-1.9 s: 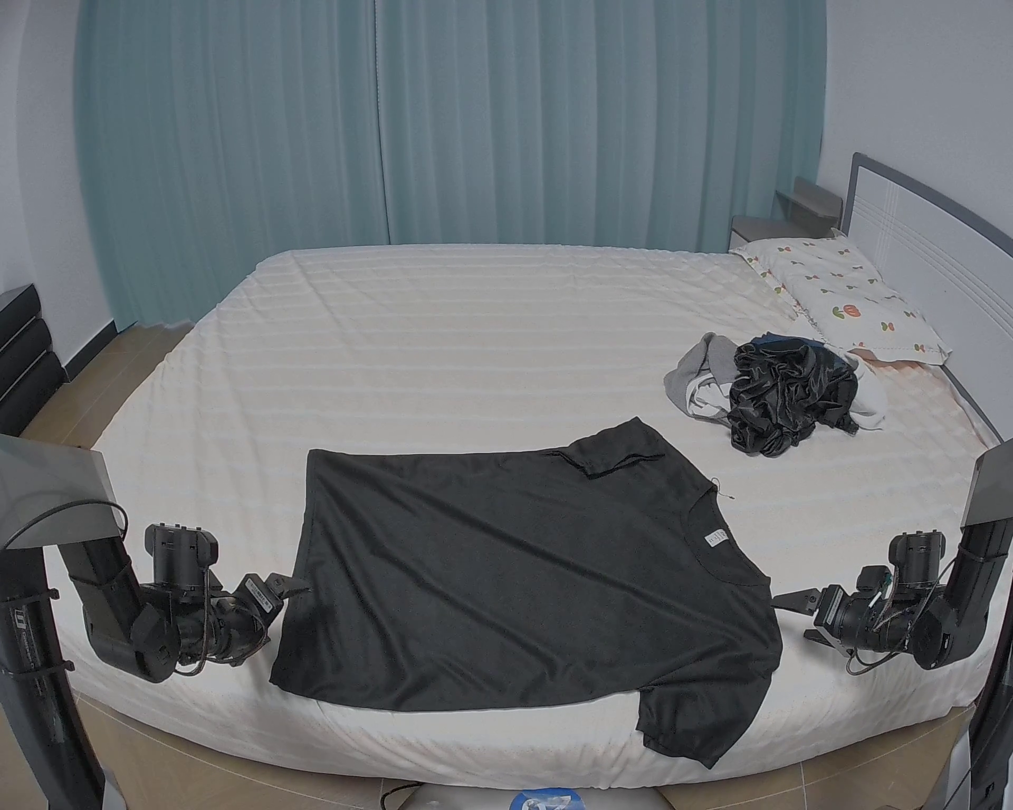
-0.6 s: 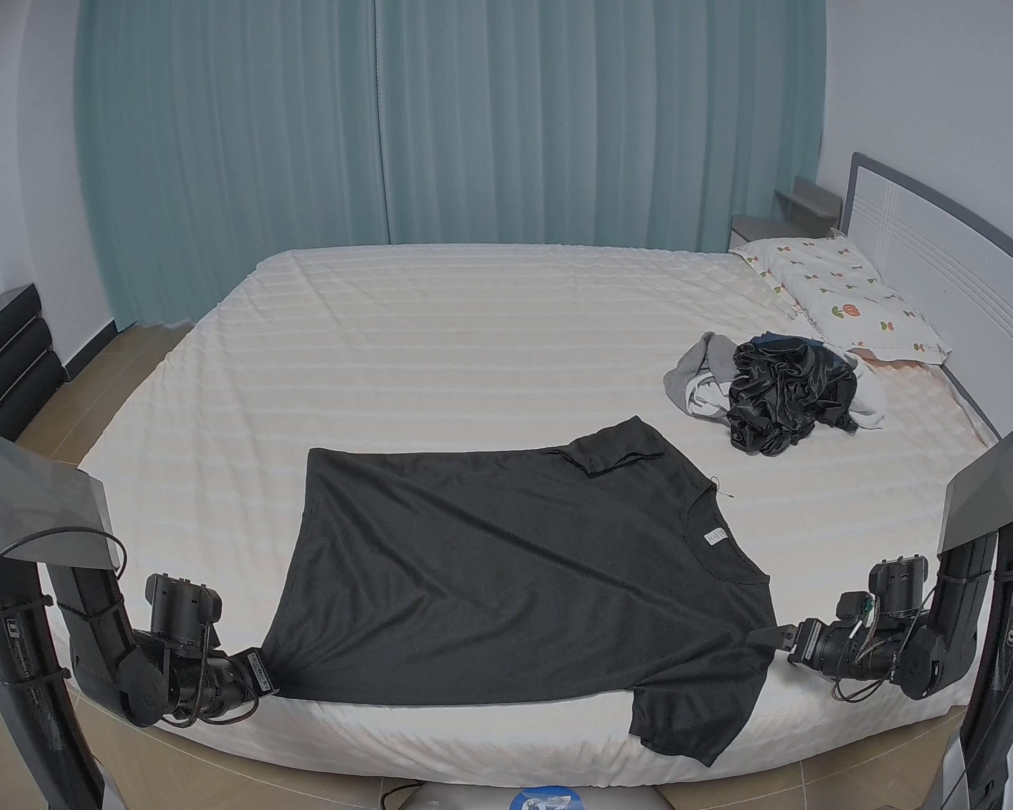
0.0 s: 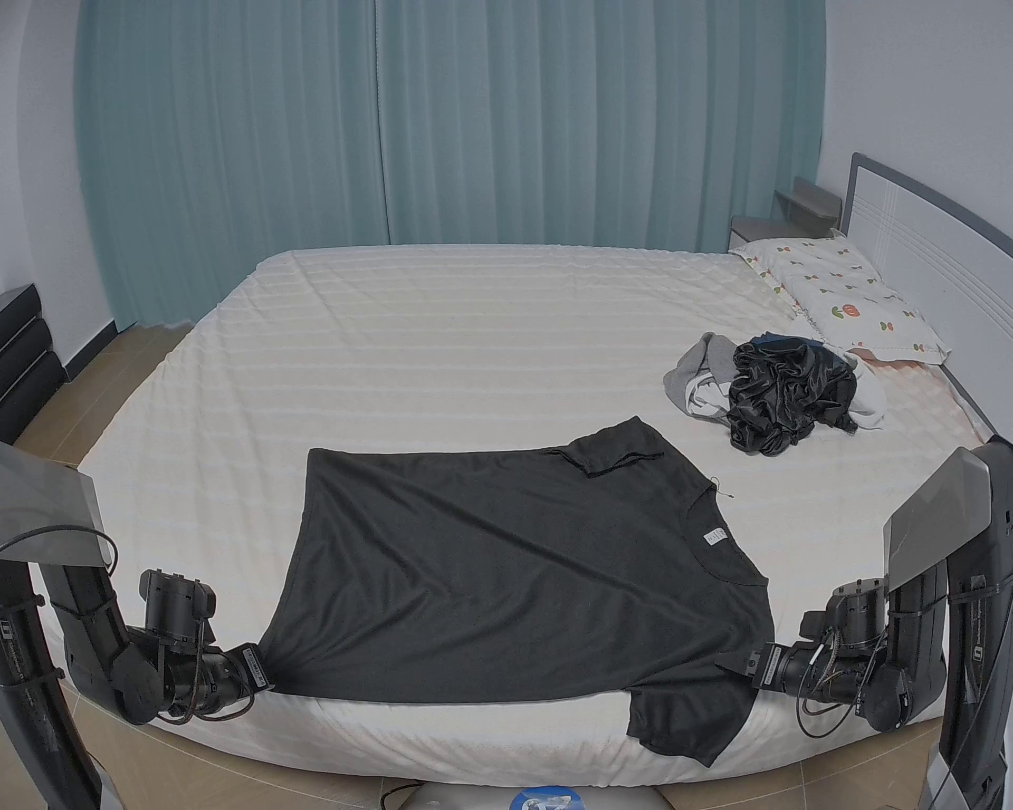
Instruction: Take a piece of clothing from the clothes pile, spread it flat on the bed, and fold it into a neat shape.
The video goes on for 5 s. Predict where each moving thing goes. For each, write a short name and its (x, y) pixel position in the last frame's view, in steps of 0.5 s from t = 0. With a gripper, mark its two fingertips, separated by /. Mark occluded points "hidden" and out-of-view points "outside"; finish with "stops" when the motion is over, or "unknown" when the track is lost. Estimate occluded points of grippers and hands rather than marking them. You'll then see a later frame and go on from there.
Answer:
robot's left gripper: (261, 676)/(265, 674) (249, 671)/(252, 670) (228, 683)/(232, 682) (208, 686)/(255, 675) (214, 653)/(264, 622) (241, 624)/(273, 569) (260, 619)/(285, 559) (264, 616)/(290, 559) (268, 628)/(294, 572) stops
robot's right gripper: (723, 663)/(756, 670) (762, 673)/(765, 674) (759, 701)/(762, 700) (737, 683)/(774, 680) (742, 575)/(788, 582) (695, 478)/(743, 499) (664, 456)/(714, 477) (660, 434)/(706, 451) (672, 468)/(675, 470) (686, 472)/(689, 474) (685, 485)/(728, 497)

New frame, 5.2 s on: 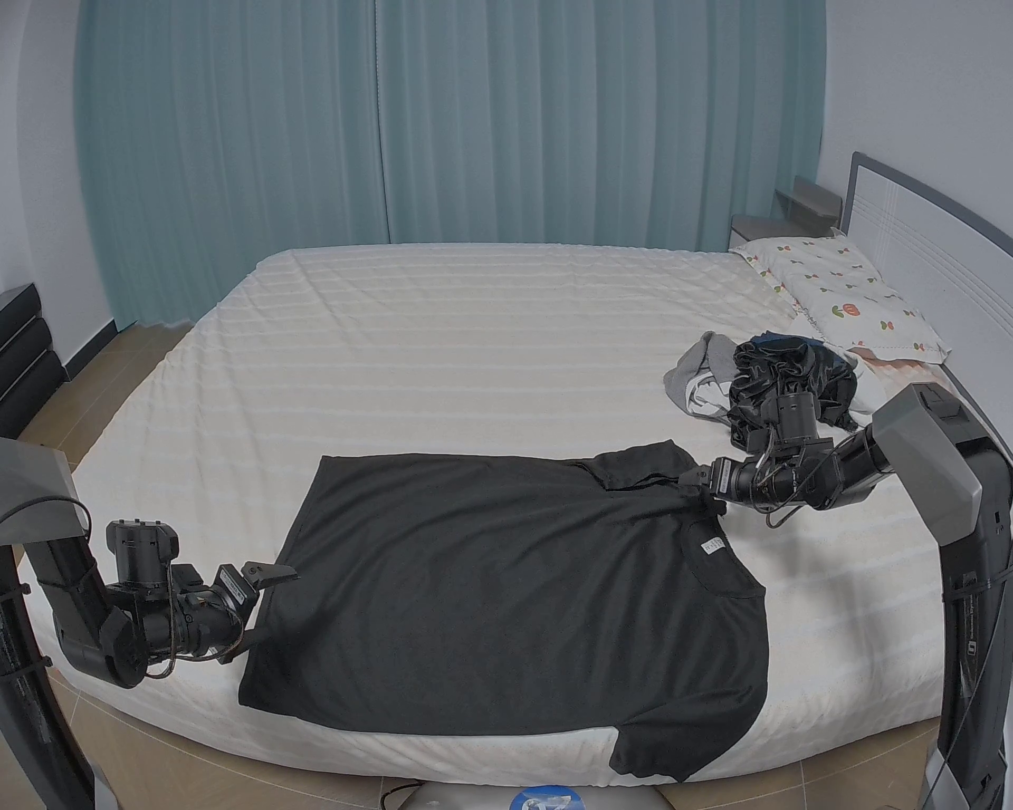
robot's left gripper: (269, 629)/(295, 573) (269, 629)/(295, 573) (269, 629)/(295, 573) (269, 629)/(295, 573) (269, 629)/(295, 573) (269, 629)/(295, 573) (269, 629)/(295, 573) (269, 629)/(295, 573) (269, 630)/(295, 574) (267, 628)/(291, 571) (242, 626)/(258, 565)
robot's right gripper: (683, 468)/(732, 485) (633, 431)/(681, 466) (623, 451)/(667, 491) (632, 453)/(654, 473) (642, 420)/(644, 422) (607, 395)/(649, 417) (606, 341)/(649, 365) (606, 392)/(650, 410) (653, 388)/(694, 415) (674, 433)/(715, 461) (701, 486)/(745, 516)

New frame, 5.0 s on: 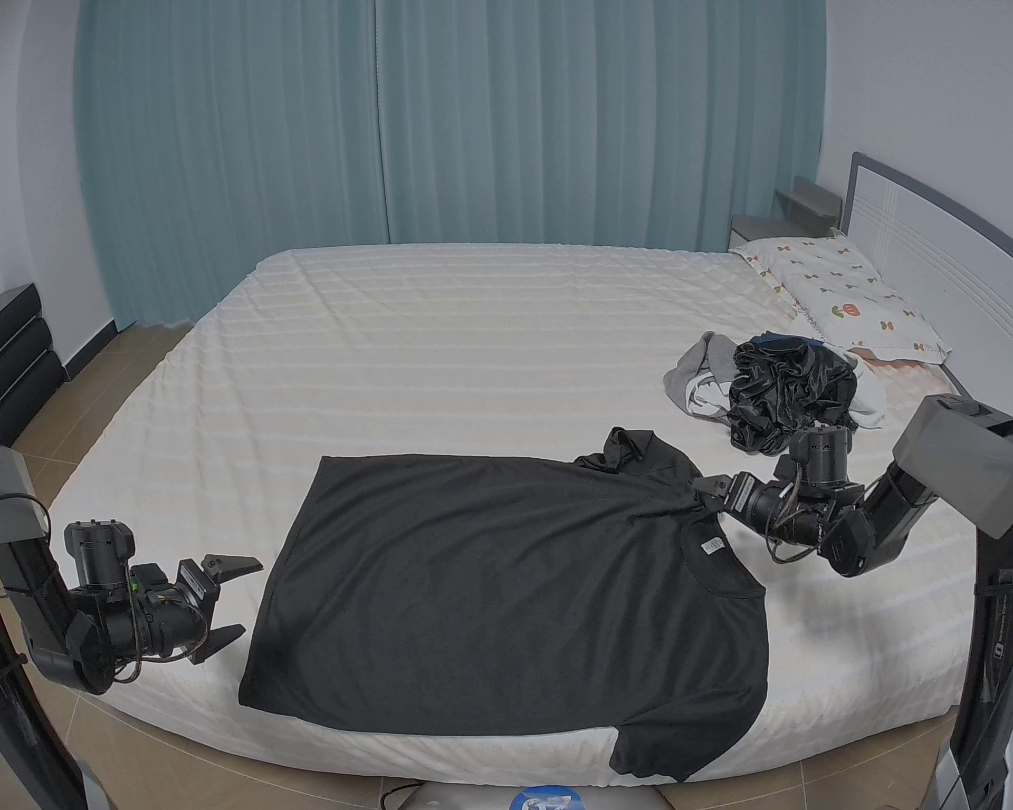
black T-shirt: (522, 601) (522, 601) (522, 604) (522, 617) stops
robot's right gripper: (701, 486)/(745, 516) (722, 517)/(766, 547) (694, 499)/(740, 527) (684, 482)/(730, 511) (650, 442)/(697, 472) (598, 441)/(647, 469) (582, 446)/(629, 470) (582, 368)/(624, 391) (644, 409)/(684, 435) (655, 424)/(694, 450) (661, 435)/(700, 461)

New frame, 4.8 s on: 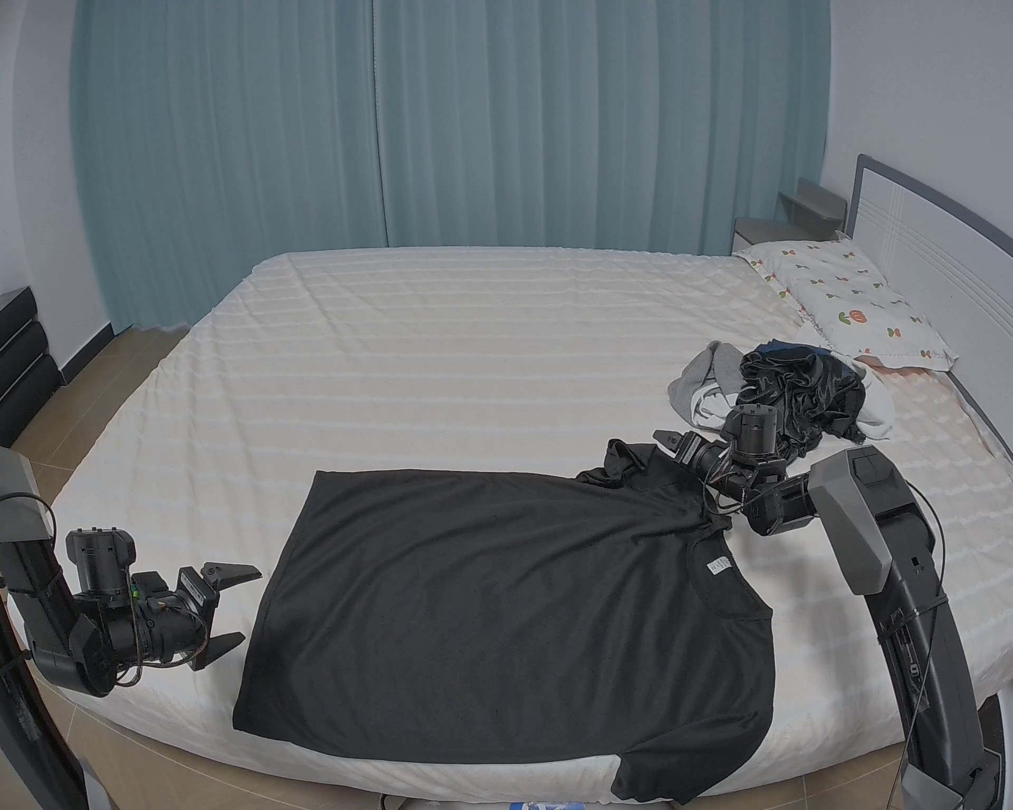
black T-shirt: (522, 622) (522, 622) (522, 622) (523, 620) (524, 619) (523, 616) (523, 612) (522, 608) (522, 589) (521, 566) (521, 562)
robot's left gripper: (243, 633)/(258, 572) (243, 633)/(258, 572) (243, 633)/(258, 572) (243, 633)/(258, 572) (243, 633)/(258, 572) (243, 633)/(258, 572) (243, 634)/(259, 573) (243, 638)/(260, 579) (237, 667)/(271, 629) (242, 682)/(289, 651) (246, 650)/(293, 625)
robot's right gripper: (662, 429)/(701, 455) (667, 443)/(688, 457) (682, 444)/(684, 445) (692, 399)/(694, 401) (698, 415)/(700, 417) (693, 437)/(700, 441) (700, 465)/(742, 497) (729, 538)/(768, 575) (741, 576)/(773, 618) (738, 596)/(771, 637) (737, 597)/(770, 638)

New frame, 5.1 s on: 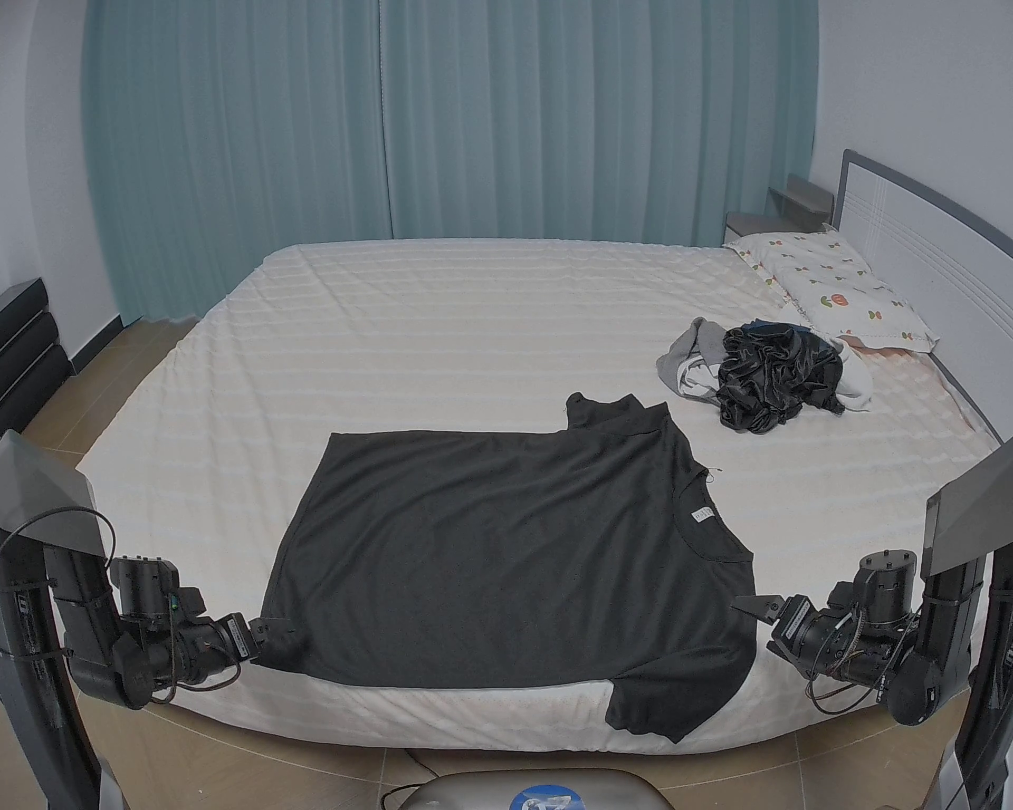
robot's left gripper: (240, 641)/(287, 622) (259, 625)/(295, 604) (252, 643)/(291, 630) (246, 631)/(288, 622) (261, 642)/(307, 641) (270, 648)/(305, 645) (271, 650)/(273, 649) (268, 643)/(270, 641) (265, 637)/(267, 636) stops
robot's right gripper: (737, 598)/(770, 639) (733, 601)/(766, 642) (726, 610)/(761, 649) (724, 609)/(759, 648) (723, 609)/(758, 648) (721, 615)/(757, 653) (703, 599)/(744, 627) (729, 584)/(769, 613) (720, 591)/(745, 609) (740, 543)/(742, 545) (721, 529)/(745, 554)

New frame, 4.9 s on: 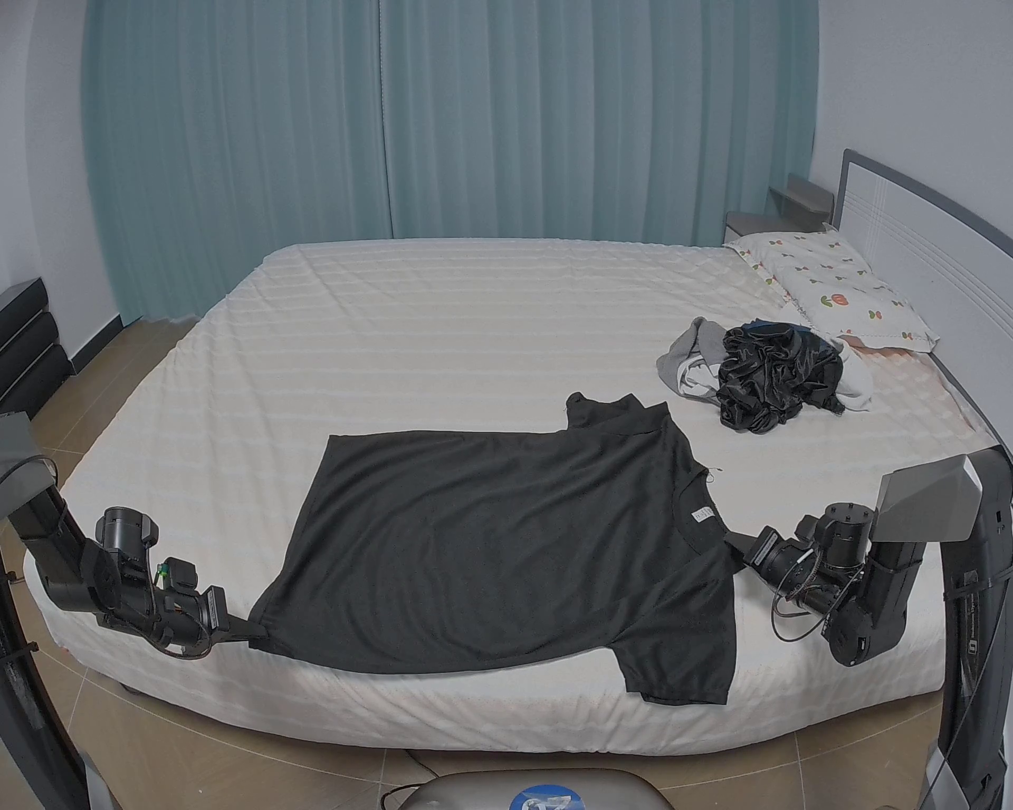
black T-shirt: (514, 549) (514, 549) (514, 549) (514, 549) (516, 551) (518, 553) (519, 557) (519, 567) (519, 577) (518, 581) (513, 561)
robot's left gripper: (264, 633)/(266, 631) (264, 633)/(266, 632) (264, 633)/(266, 631) (264, 633)/(266, 631) (263, 620)/(265, 618) (252, 622)/(254, 620) (237, 649)/(240, 649) (230, 671)/(233, 671) (223, 703)/(227, 704) (229, 662)/(232, 662) (232, 600)/(234, 598)
robot's right gripper: (726, 528)/(739, 542) (721, 573)/(752, 599) (692, 614)/(729, 631) (700, 618)/(724, 628) (724, 623)/(726, 624) (746, 646)/(748, 647) (752, 660)/(754, 660) (760, 697)/(763, 697) (767, 700)/(769, 700) (768, 640)/(771, 640) (753, 577)/(756, 578)

